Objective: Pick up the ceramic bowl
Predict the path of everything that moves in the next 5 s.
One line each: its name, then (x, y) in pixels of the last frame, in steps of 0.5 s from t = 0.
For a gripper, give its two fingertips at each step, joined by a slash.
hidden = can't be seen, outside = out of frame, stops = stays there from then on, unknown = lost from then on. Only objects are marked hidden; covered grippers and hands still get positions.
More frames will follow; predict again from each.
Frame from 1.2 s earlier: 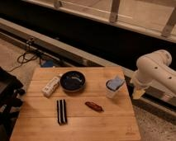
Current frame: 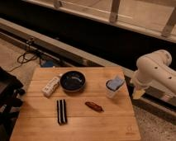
robot's right gripper: (135, 99)/(131, 83) (135, 99)/(131, 83) (133, 98)/(129, 82) (128, 95)/(124, 79) (124, 92)/(120, 77) (124, 92)/(120, 76) (122, 89)/(118, 76) (116, 84)/(114, 76) (114, 84)/(110, 71) (112, 84)/(107, 68) (97, 87)/(87, 71)

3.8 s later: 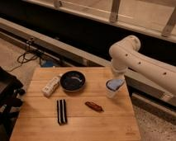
robot's right gripper: (115, 84)/(112, 74) (113, 82)/(109, 70) (105, 86)/(97, 69) (90, 86)/(81, 70) (87, 84)/(78, 69) (85, 83)/(76, 69) (85, 84)/(76, 70) (85, 85)/(76, 71) (84, 87)/(76, 73) (84, 87)/(76, 74) (84, 87)/(76, 74)

